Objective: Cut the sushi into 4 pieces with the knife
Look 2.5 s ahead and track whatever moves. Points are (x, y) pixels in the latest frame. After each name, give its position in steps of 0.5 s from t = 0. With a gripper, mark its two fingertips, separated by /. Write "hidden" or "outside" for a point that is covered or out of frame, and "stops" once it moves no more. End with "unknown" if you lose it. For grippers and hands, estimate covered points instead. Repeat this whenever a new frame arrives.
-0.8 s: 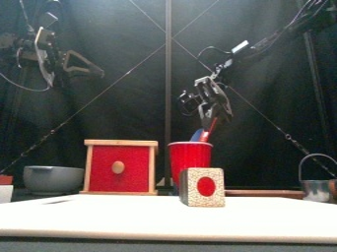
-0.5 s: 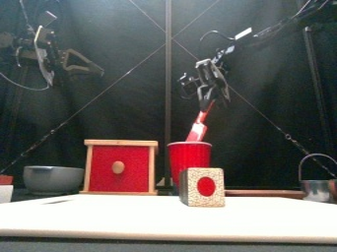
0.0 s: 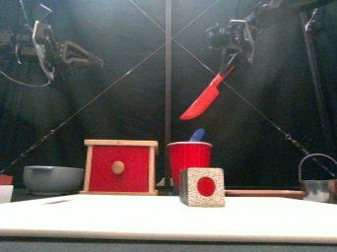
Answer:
red plastic knife: (205, 97) (198, 93) (190, 88) (185, 86) (184, 87) (184, 88)
left gripper: (103, 63)/(102, 67) (115, 63)/(111, 70) (128, 63)/(121, 73) (138, 68)/(129, 82) (148, 81)/(139, 96) (157, 90)/(147, 103)

